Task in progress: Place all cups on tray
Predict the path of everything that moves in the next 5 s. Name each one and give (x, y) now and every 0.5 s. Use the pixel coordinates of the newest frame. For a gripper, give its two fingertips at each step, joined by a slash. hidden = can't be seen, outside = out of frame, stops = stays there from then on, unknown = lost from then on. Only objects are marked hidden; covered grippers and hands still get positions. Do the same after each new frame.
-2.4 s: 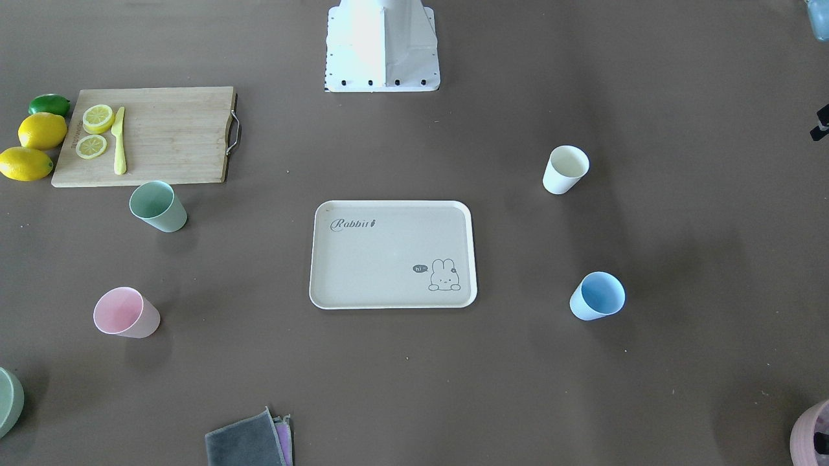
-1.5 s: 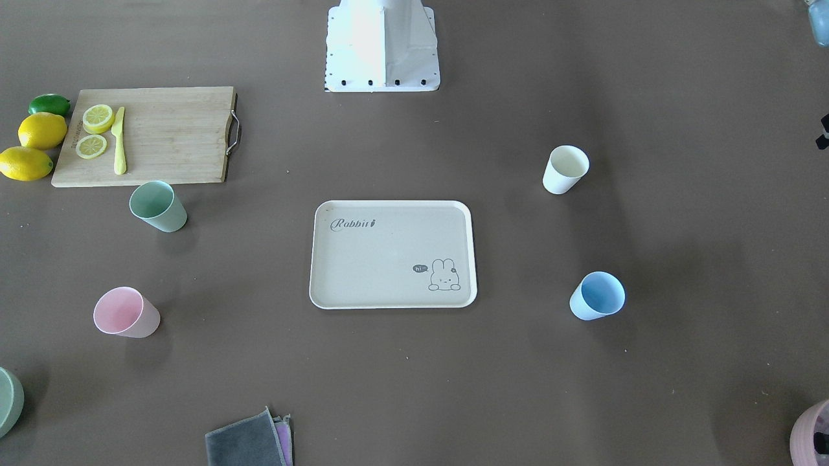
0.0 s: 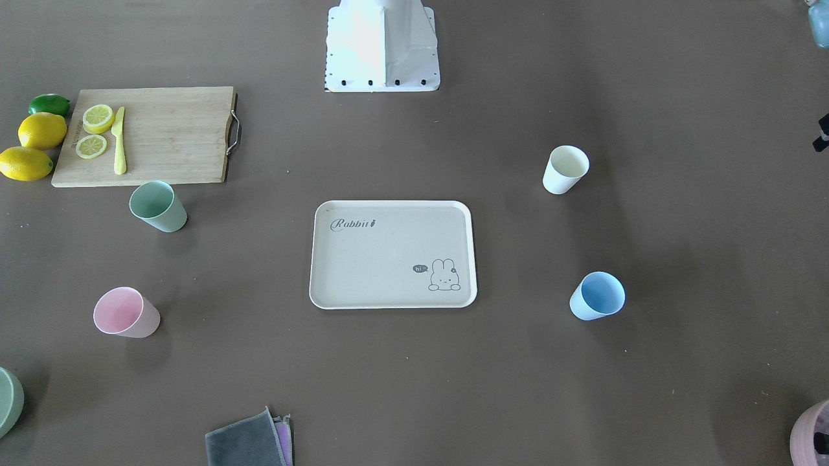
green cup: (158, 206) (158, 206) (158, 206) (158, 206) (158, 206) (169, 203) (223, 203) (270, 204) (290, 206) (310, 208) (328, 210)
cream cup: (565, 170) (565, 170) (565, 170) (565, 170) (565, 170) (565, 170) (565, 170) (565, 170) (565, 170) (536, 179) (485, 196)
robot's left gripper: outside/(817, 149) outside/(818, 154) outside/(813, 161) outside/(811, 162) outside/(801, 166) (750, 185)/(709, 182) (642, 184)/(605, 181) (603, 178)/(567, 173) (598, 167)/(565, 163) (574, 171)/(565, 170) (504, 191)/(503, 191)
robot's right gripper: outside (46, 165)/outside (141, 178)/(95, 186) (161, 194)/(120, 199) (154, 201)/(125, 204) (151, 204)/(149, 204) (206, 208)/(204, 208) (256, 203)/(254, 203) (272, 203)/(271, 203) (292, 213)/(291, 213) (313, 214)/(311, 214)

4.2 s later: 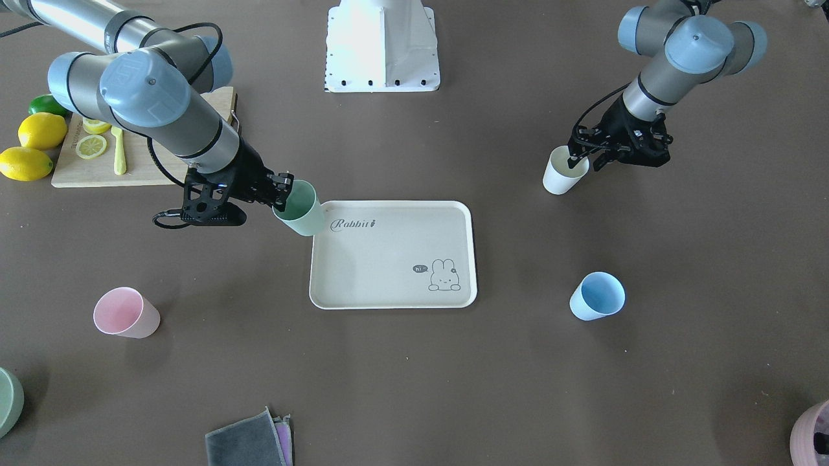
green cup: (299, 207) (318, 209) (334, 211) stops
cream cup: (565, 170) (514, 187) (465, 203) (440, 218) stops
pink cup: (126, 313) (126, 313) (126, 313) (126, 313) (126, 313) (126, 313) (126, 313) (126, 313) (194, 297) (267, 280) (328, 266)
robot's left gripper: (595, 168)/(567, 165) (546, 177)/(545, 177) (480, 204)/(479, 204) (456, 216)/(455, 216) (483, 222)/(457, 223) (596, 237)/(545, 233) (670, 255)/(616, 249) (703, 269)/(648, 263) (694, 284)/(644, 281) (656, 291)/(614, 289) (617, 297)/(604, 296)
robot's right gripper: (283, 208)/(282, 208) (301, 217)/(299, 217) (318, 211)/(317, 211) (323, 213)/(300, 214) (244, 241)/(196, 242) (135, 282)/(82, 283) (119, 301)/(67, 298) (127, 308)/(92, 306) (161, 301)/(160, 301) (255, 284)/(254, 283) (316, 260)/(315, 260)

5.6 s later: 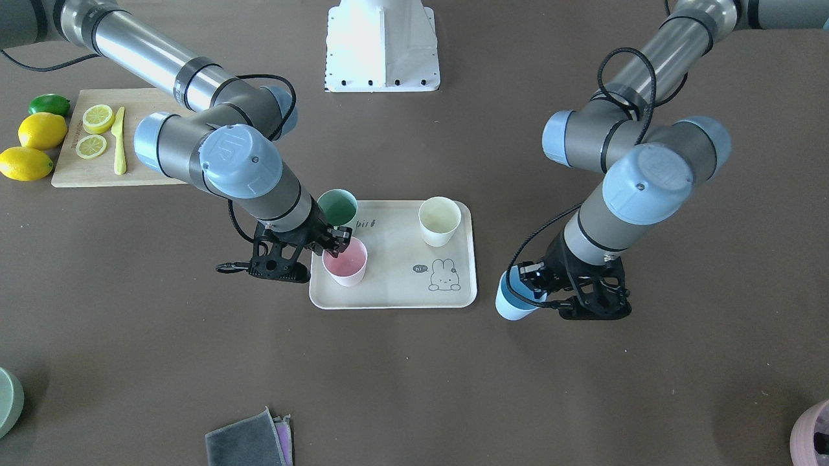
blue cup: (521, 291) (491, 281) (461, 270) (431, 260) stops
robot's left gripper: (539, 294)/(537, 294) (467, 269)/(466, 268) (455, 263)/(441, 262) (563, 276)/(515, 271) (740, 265)/(686, 251) outside/(795, 211) outside/(807, 184) outside outside stops
robot's right gripper: (334, 253)/(322, 251) (332, 259)/(285, 254) (305, 262)/(257, 258) (262, 270)/(214, 265) (136, 281)/(85, 284) (4, 263)/outside outside outside outside stops

